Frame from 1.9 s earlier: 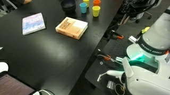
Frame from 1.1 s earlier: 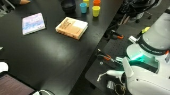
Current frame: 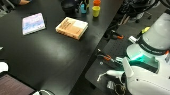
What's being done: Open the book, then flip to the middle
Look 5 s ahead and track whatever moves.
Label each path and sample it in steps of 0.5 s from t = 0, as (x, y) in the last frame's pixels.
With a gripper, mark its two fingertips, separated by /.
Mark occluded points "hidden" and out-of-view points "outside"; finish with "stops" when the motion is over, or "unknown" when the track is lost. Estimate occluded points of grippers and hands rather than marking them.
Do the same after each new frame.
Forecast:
orange and white textbook: (72, 28) (72, 28) (72, 28) (72, 28) (72, 28) (72, 28) (72, 27) (71, 24) (70, 23) (69, 25) (68, 26)
gripper: (84, 10)/(78, 13) (83, 17)/(77, 19) (81, 19)/(77, 20) (81, 20)/(76, 21) (81, 21)/(76, 21) (80, 21)/(76, 22) (79, 19)/(75, 20) (75, 17)/(70, 18) (73, 14)/(67, 17) (69, 15)/(63, 19) (63, 20)/(58, 25)

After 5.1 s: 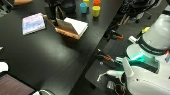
orange and white textbook: (68, 27) (67, 35) stops
gripper: (62, 21)/(57, 26) (61, 26)/(55, 29) (72, 19)/(66, 21) (76, 20)/(70, 21) (80, 21)/(74, 23) (86, 24)/(80, 25) (88, 26)/(82, 27) (89, 26)/(83, 27) (89, 24)/(83, 26) (88, 24)/(82, 26) (86, 24)/(79, 27)

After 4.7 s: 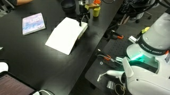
gripper: (87, 24)/(81, 26) (85, 24)/(79, 26) (85, 23)/(78, 25) (84, 25)/(77, 25) (84, 25)/(78, 26) (82, 26)/(80, 27) (81, 25)/(79, 26) (80, 24)/(78, 26) (78, 23)/(76, 25) (74, 23)/(73, 26) (69, 28)/(68, 31)

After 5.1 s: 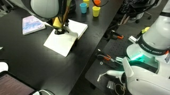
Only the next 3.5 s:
gripper: (68, 30)/(68, 32) (66, 36)/(64, 41) (67, 38)/(62, 47) (66, 41)/(62, 50) (66, 46)/(61, 55) (66, 44)/(62, 53) (66, 38)/(60, 46) (68, 24)/(61, 31)

